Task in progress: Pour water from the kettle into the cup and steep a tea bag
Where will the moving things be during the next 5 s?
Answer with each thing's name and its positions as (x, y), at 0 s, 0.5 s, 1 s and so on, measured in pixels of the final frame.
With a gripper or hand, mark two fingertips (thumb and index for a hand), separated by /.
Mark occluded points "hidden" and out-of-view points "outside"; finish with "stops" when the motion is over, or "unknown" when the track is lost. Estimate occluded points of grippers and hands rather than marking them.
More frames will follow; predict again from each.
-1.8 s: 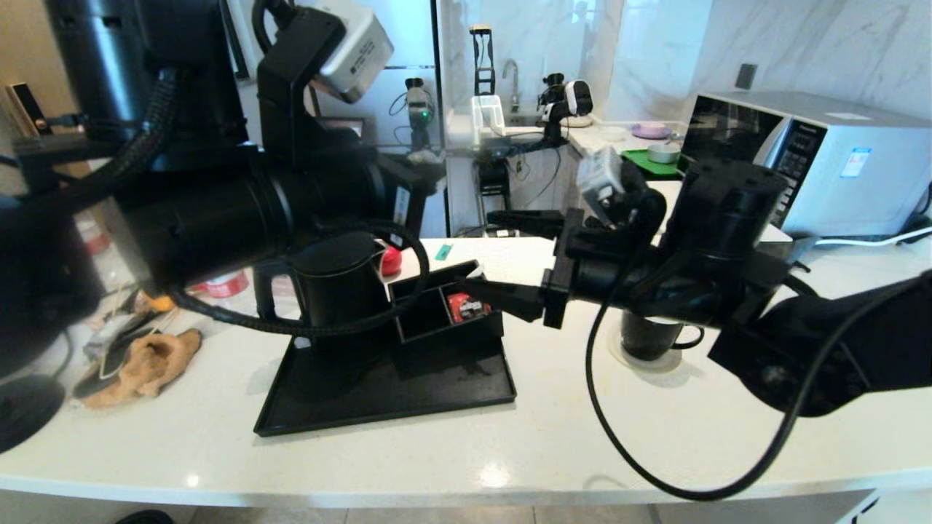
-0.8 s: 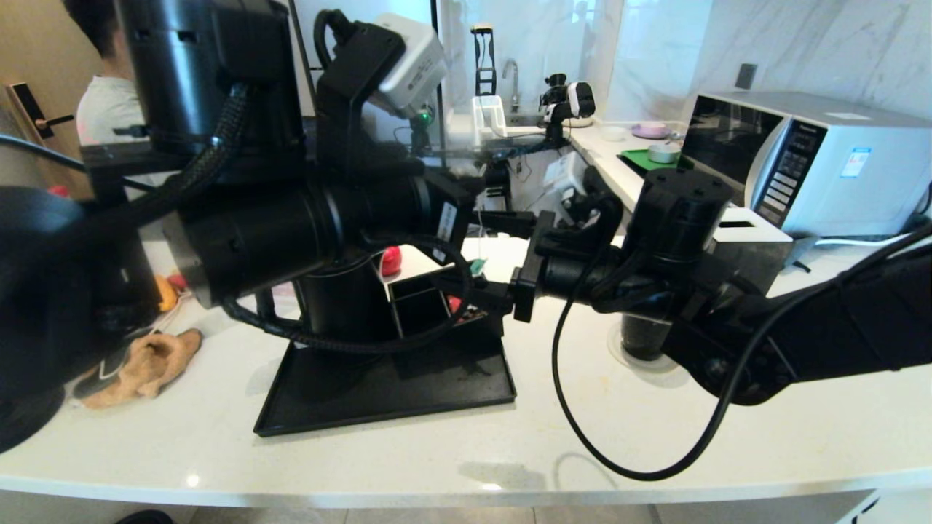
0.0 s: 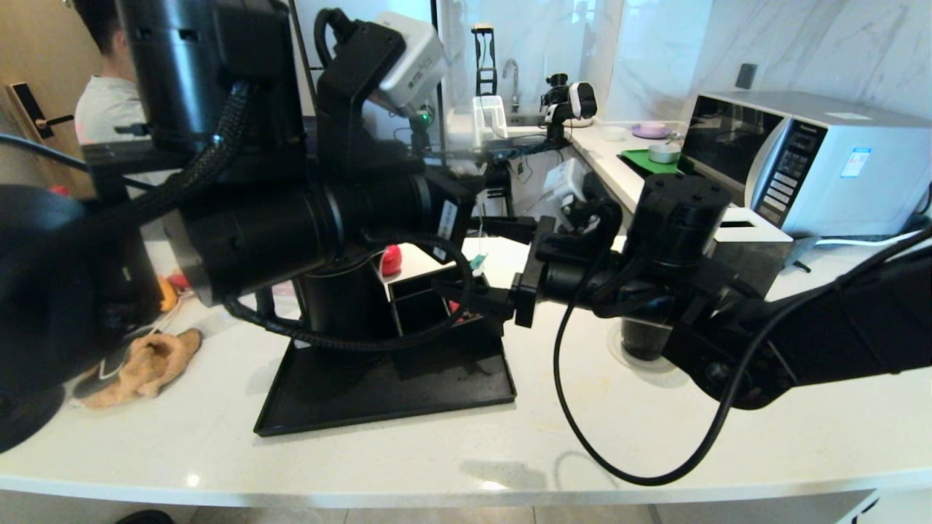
tea bag: (467, 167) (467, 167) (467, 168) (467, 169) (463, 180) (462, 218) (466, 253) (484, 275) (523, 288) (540, 268) (578, 272)
robot's left gripper: (473, 167)/(480, 171) (473, 168)/(480, 171) (472, 167)/(479, 171) (472, 167)/(479, 171) (471, 170)/(478, 174) (467, 212)/(474, 216) (474, 259)/(481, 264) (464, 260)/(493, 279) (442, 238)/(507, 275) (424, 226)/(505, 269) (415, 225)/(502, 272)
robot's right gripper: (429, 268)/(469, 207) (429, 267)/(469, 205) (440, 252)/(463, 216) (452, 234)/(453, 232) (465, 226)/(466, 225) (494, 211)/(495, 210) (496, 206)/(497, 205) (498, 196)/(499, 195) (507, 183)/(508, 182) (563, 137)/(564, 136) (647, 152)/(648, 151)

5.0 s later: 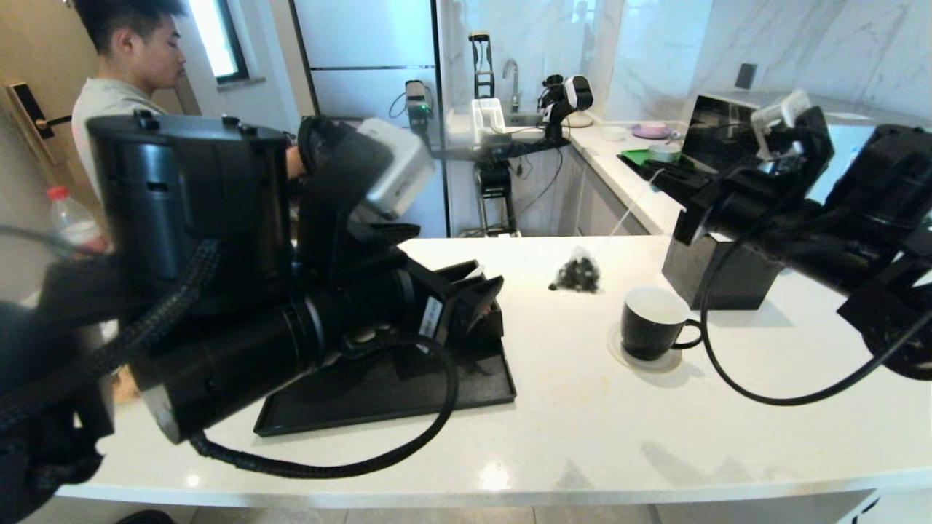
tea bag: (578, 272) (641, 276) (703, 280) (689, 293) (647, 305) (651, 309) stops
hand on the right: (294, 147)/(303, 151) (294, 146)/(303, 150) (294, 146)/(303, 148) (294, 146)/(303, 147) (295, 145)/(304, 147) (297, 144)/(306, 147) (301, 139)/(310, 144) (308, 127)/(319, 131) (316, 114)/(327, 119) (324, 115)/(337, 123) (335, 120)/(349, 133)
robot's left gripper: (415, 225)/(502, 272) (411, 233)/(499, 282) (406, 243)/(494, 294) (405, 244)/(493, 296) (404, 247)/(491, 298) (403, 247)/(490, 298) (403, 248)/(490, 300) (404, 248)/(490, 300) (403, 247)/(491, 299) stops
robot's right gripper: (647, 152)/(648, 151) (680, 180)/(682, 179) (694, 202)/(695, 202) (693, 210)/(694, 209) (691, 210)/(693, 209) (691, 222)/(692, 221) (682, 237)/(683, 237) (673, 245)/(674, 244) (667, 254)/(668, 254) (682, 212)/(683, 212) (677, 244)/(678, 244)

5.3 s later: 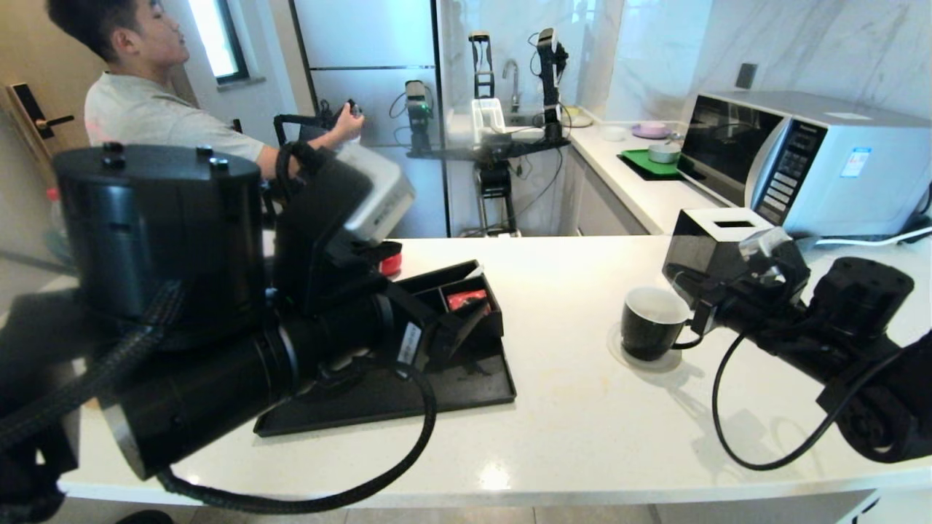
tea bag: (652, 320) (654, 316) (673, 300) (659, 300) (652, 317) hidden hidden (652, 315) stops
robot's left gripper: (397, 242)/(486, 293) (396, 240)/(486, 292) (396, 239)/(487, 292) (391, 250)/(481, 305) (390, 256)/(478, 311) (391, 258)/(479, 314) (391, 261)/(479, 317) (391, 260)/(479, 316) (388, 257)/(477, 314) (386, 263)/(476, 321) (384, 263)/(474, 322)
robot's right gripper: (672, 258)/(673, 257) (679, 243)/(681, 242) (691, 192)/(692, 191) (687, 207)/(689, 207) (678, 251)/(679, 250) (673, 269)/(674, 268) (673, 275)/(675, 274) (685, 230)/(686, 230) (694, 216)/(696, 215) (683, 249)/(684, 248) (676, 273)/(677, 272)

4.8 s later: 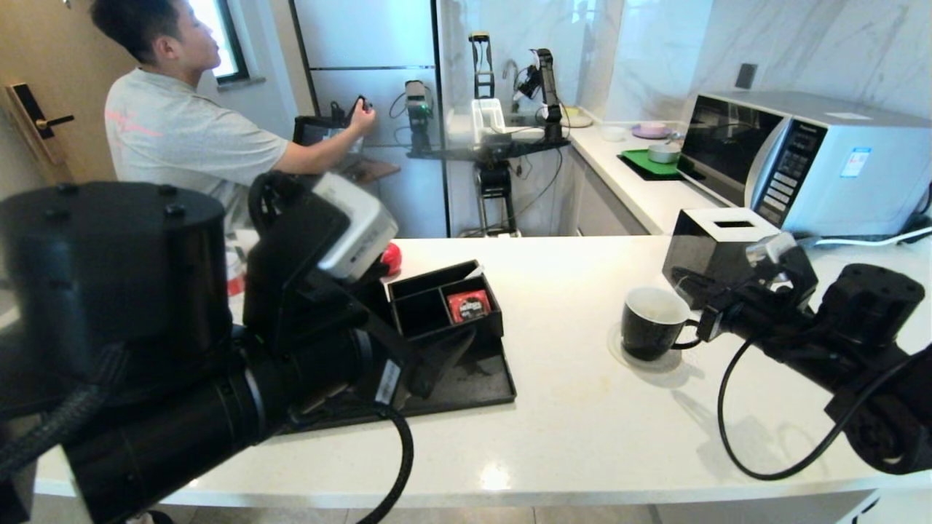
tea bag: (652, 322) hidden (671, 307) (667, 309) (673, 311) (669, 310) (673, 311) (670, 310) (677, 303) (690, 244) (701, 241)
hand on the right: (360, 100)/(373, 109) (360, 95)/(374, 103) (361, 93)/(376, 103) (359, 97)/(372, 106) (359, 114)/(372, 122) (358, 124)/(370, 132) (361, 132)/(371, 140) (363, 137)/(373, 144) (363, 140)/(373, 147) (365, 140)/(375, 146) (360, 130)/(372, 135)
robot's left gripper: (384, 263)/(474, 322) (384, 263)/(474, 322) (385, 263)/(475, 322) (384, 263)/(474, 322) (384, 264)/(474, 323) (384, 263)/(474, 322) (383, 262)/(473, 321) (380, 263)/(471, 322) (378, 264)/(469, 325) (369, 274)/(459, 335) (262, 322)/(354, 375)
robot's right gripper: (677, 262)/(678, 261) (677, 271)/(678, 270) (693, 215)/(694, 215) (697, 203)/(699, 202) (698, 210)/(700, 209) (698, 211)/(700, 210) (699, 210)/(701, 209) (699, 209)/(701, 209) (705, 191)/(706, 191) (726, 129)/(727, 129) (735, 119)/(736, 118)

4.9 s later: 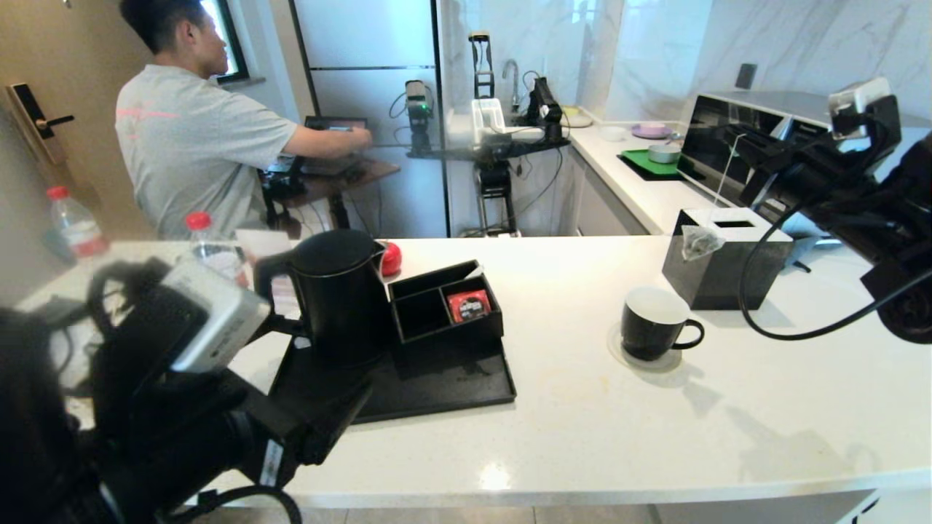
tea bag: (700, 242) (703, 236) (706, 244) (712, 249) (718, 250) (717, 251) (739, 232) (759, 213) (772, 211) (785, 208) (790, 210)
hand on the right: (360, 128)/(371, 134) (362, 139)/(374, 145) (353, 119)/(367, 124) (333, 106)/(349, 112) (306, 98)/(323, 108) (297, 122)/(312, 132) (291, 127)/(308, 137) (291, 127)/(308, 136) (289, 133)/(306, 140) (287, 138)/(304, 143) (282, 132)/(299, 137)
robot's left gripper: (278, 313)/(373, 369) (178, 369)/(223, 385) (112, 468)/(115, 469) outside outside outside outside outside outside outside outside
robot's right gripper: (735, 119)/(736, 118) (737, 118)/(738, 118) (742, 122)/(744, 121) (748, 124)/(749, 124) (753, 124)/(755, 123) (757, 124)/(759, 123) (775, 106)/(776, 105) (812, 89)/(814, 89) (814, 97)/(815, 97) (828, 97)/(829, 96) (835, 108)/(837, 107)

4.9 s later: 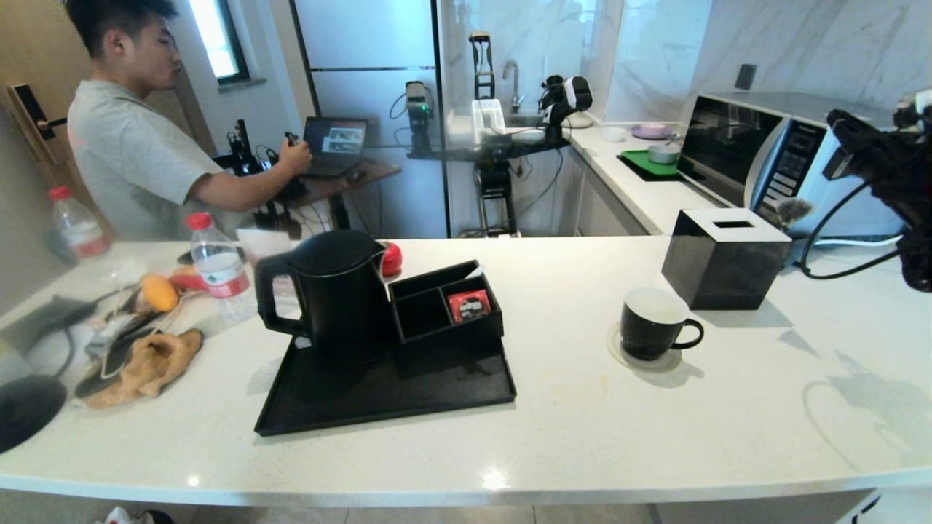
tea bag: (791, 211) (784, 200) (769, 209) (755, 216) (744, 217) (733, 218) (731, 220) (741, 218) stops
hand on the right: (287, 138)/(306, 144) (247, 89)/(257, 88) (200, 64)/(205, 57) (164, 47)/(163, 35) (148, 43)/(142, 28) (133, 39)/(121, 20) (117, 43)/(103, 21) (148, 48)/(147, 24) (244, 81)/(255, 72) outside outside
hand on the left: outside (211, 150)/(220, 151) outside outside outside outside outside outside (237, 79)/(249, 76) (241, 145)/(253, 150) (223, 173)/(233, 179)
robot's right gripper: (837, 107)/(838, 106) (834, 94)/(835, 94) (812, 114)/(814, 113) (778, 121)/(780, 120) (771, 118)/(772, 117) (767, 126)/(768, 125) (762, 144)/(763, 144) (794, 135)/(795, 135) (787, 140)/(788, 140) (756, 165)/(757, 164) (770, 150)/(771, 149)

